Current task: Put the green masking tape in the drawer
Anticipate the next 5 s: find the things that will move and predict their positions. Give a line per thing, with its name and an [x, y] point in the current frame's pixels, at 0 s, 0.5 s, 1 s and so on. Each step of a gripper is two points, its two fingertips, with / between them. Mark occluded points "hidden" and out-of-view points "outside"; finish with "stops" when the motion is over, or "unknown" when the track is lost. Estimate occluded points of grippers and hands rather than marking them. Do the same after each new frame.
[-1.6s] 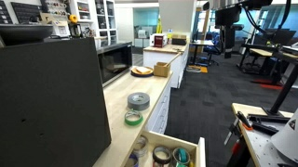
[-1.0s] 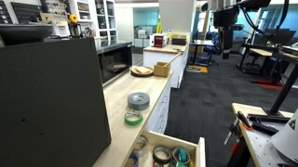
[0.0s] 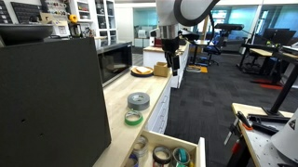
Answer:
gripper: [170, 67]/[175, 75] [163, 66]/[169, 74] [162, 67]/[169, 75] [149, 76]/[157, 86] [140, 88]/[150, 98] [138, 90]/[148, 100] [141, 101]/[152, 109] [138, 108]/[149, 116] [134, 113]/[146, 121] [134, 118]/[143, 123] [137, 120]/[141, 122]

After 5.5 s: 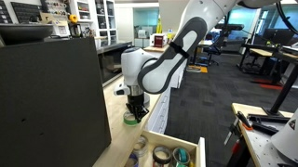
green masking tape roll: [132, 118] [136, 123] [143, 129] [158, 141] [164, 145] [165, 145] [163, 145] [159, 147] [156, 149] stops
gripper: [138, 120]/[139, 121] [140, 125]/[142, 125] [150, 131]/[152, 132] [164, 143]/[166, 143] [172, 149]/[174, 150] [173, 144]/[175, 145] [167, 146]/[168, 147] [160, 151]/[162, 152] [160, 152]/[162, 153] [156, 150]/[166, 154] [147, 144]/[164, 152]

